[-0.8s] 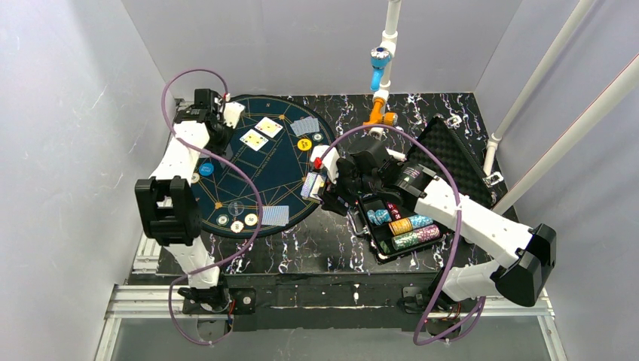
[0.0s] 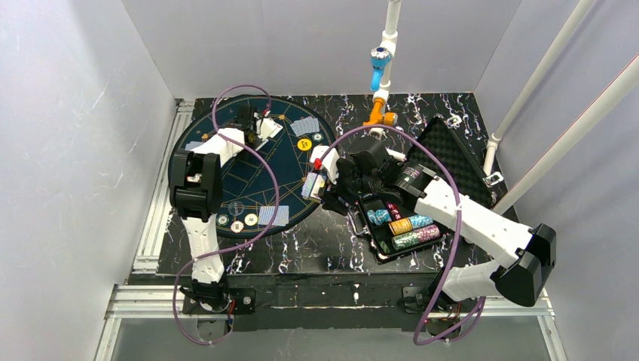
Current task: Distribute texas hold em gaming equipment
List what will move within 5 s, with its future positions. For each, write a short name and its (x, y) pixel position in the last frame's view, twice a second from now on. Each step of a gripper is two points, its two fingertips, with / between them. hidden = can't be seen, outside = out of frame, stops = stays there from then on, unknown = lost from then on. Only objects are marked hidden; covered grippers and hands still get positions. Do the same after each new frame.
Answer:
left gripper: (256, 149)/(252, 151) (257, 155)/(253, 157) (264, 162)/(257, 166) (271, 153)/(267, 157) (283, 166)/(281, 170) (296, 182)/(294, 186) (292, 176)/(290, 180) (300, 181)/(298, 186) stops

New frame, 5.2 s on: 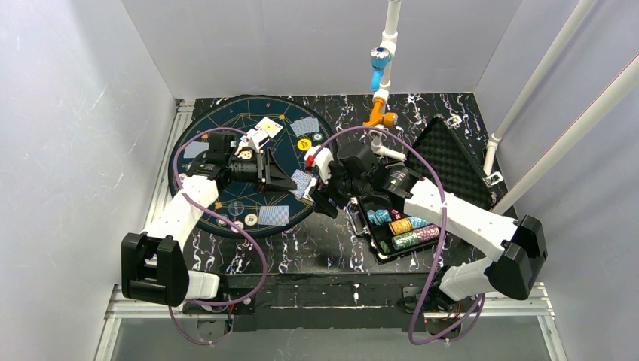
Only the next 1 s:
blue-backed playing card: (301, 183) (299, 184) (277, 168)
left gripper: (298, 184)/(296, 188) (296, 184)/(295, 188) (270, 164)/(269, 167)

